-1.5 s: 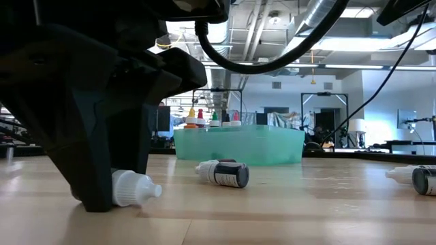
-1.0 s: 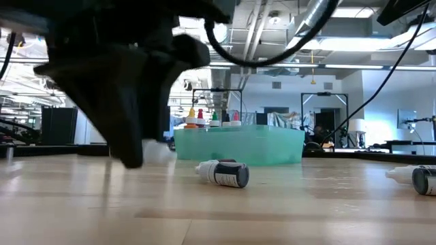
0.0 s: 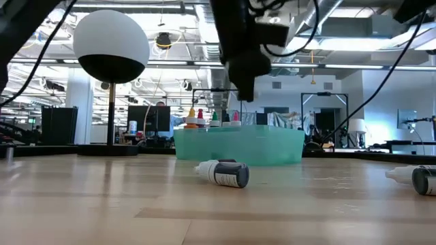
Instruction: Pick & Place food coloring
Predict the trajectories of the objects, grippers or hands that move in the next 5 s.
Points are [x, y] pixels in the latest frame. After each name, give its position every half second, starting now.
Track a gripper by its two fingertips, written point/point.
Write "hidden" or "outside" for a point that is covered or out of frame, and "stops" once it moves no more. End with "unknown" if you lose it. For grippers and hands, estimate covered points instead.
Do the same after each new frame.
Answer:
robot's left gripper: [247, 96]/[249, 99] [273, 104]/[275, 105] [282, 106]/[285, 106] [277, 115]/[280, 115] [274, 115]/[280, 115] [234, 111]/[237, 111] [222, 76]/[221, 75] [185, 56]/[183, 57] [160, 67]/[159, 64] [169, 33]/[165, 24] [166, 31]/[161, 21]
robot's right gripper: [419, 8]/[400, 21] outside outside outside outside outside outside outside outside/[388, 5] outside outside

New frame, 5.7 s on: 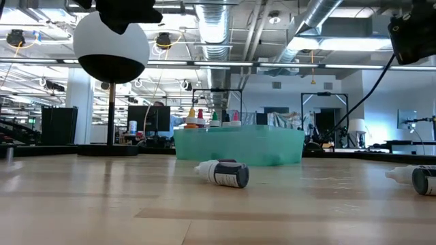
robot's left gripper: [163, 17]/[156, 3] [159, 8]/outside [160, 6]/outside [160, 7]/outside [160, 8]/outside [160, 8]/outside [159, 8]/outside [150, 5]/outside [149, 0]/outside outside outside

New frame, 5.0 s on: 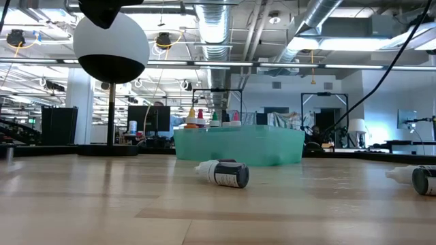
white-capped dropper bottle: hidden hidden hidden [316, 79] [279, 106] [273, 118] hidden hidden hidden hidden hidden
robot's left gripper: outside outside outside outside outside outside outside outside outside [165, 16]/[155, 3] [166, 17]/[155, 7]
robot's right gripper: outside outside outside [292, 85]/[296, 82] [270, 114]/[273, 111] [268, 126]/[272, 123] [266, 108]/[273, 103] [311, 3]/[306, 15] outside/[409, 75] [423, 124]/[401, 128] [425, 130]/[403, 134]

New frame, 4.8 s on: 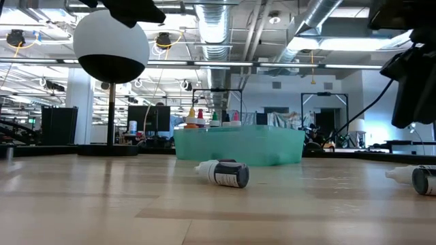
red food coloring bottle: [415, 175] [415, 175] [412, 174] [398, 169] [343, 136] [291, 114] [279, 117] hidden hidden hidden hidden
robot's left gripper: [165, 17]/[154, 6] [165, 18]/[154, 8] [165, 18]/[154, 8] [165, 18]/[154, 8] [164, 21]/[152, 11] [164, 21]/[152, 11] [163, 22]/[152, 12] [168, 29]/[164, 25] [169, 30]/[165, 29] [174, 24]/[167, 19] [199, 42]/[190, 36]
robot's right gripper: [419, 123]/[399, 127] outside/[416, 169] outside/[418, 183] [415, 182]/[407, 179] [354, 150]/[350, 146] [293, 118]/[295, 114] [278, 130]/[279, 128] [277, 127]/[281, 124] [317, 51]/[317, 55] outside/[424, 13] outside/[422, 22]

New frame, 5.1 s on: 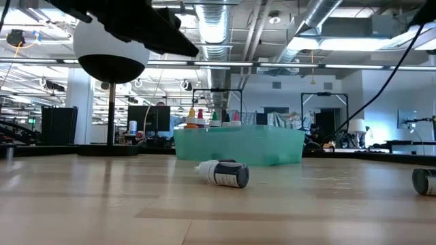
purple food coloring bottle: [218, 168] [218, 168] [218, 168] [186, 171] [167, 171] [171, 169] [173, 167] [173, 167] [180, 166] [192, 151] [231, 96]
robot's left gripper: [199, 50]/[190, 43] [196, 75]/[182, 66] [220, 89]/[200, 80] [258, 163]/[239, 166] [255, 165]/[238, 170] [227, 134]/[216, 139] [193, 152]/[182, 160] [174, 171]/[161, 178] [175, 172]/[168, 175] [182, 164]/[176, 168] [230, 98]/[228, 99]
robot's right gripper: outside/[419, 23] outside/[427, 21] outside/[427, 21] outside outside outside outside outside outside outside outside/[431, 18]

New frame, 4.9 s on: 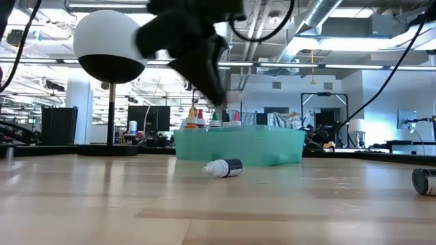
purple food coloring bottle: [225, 97] [252, 93] hidden hidden hidden hidden hidden hidden hidden hidden hidden
robot's left gripper: [220, 105]/[217, 107] [248, 95]/[249, 97] [251, 97]/[252, 97] [253, 96]/[255, 96] [247, 95]/[245, 94] [207, 88]/[192, 85] [154, 76]/[130, 75] [146, 72]/[124, 70] [147, 72]/[127, 72] stops
robot's right gripper: outside/[432, 18] outside/[432, 18] outside/[430, 19] outside/[430, 18] [433, 12]/[410, 25] outside outside/[429, 119] outside/[416, 142] outside/[423, 146] outside/[430, 163] outside/[422, 175]

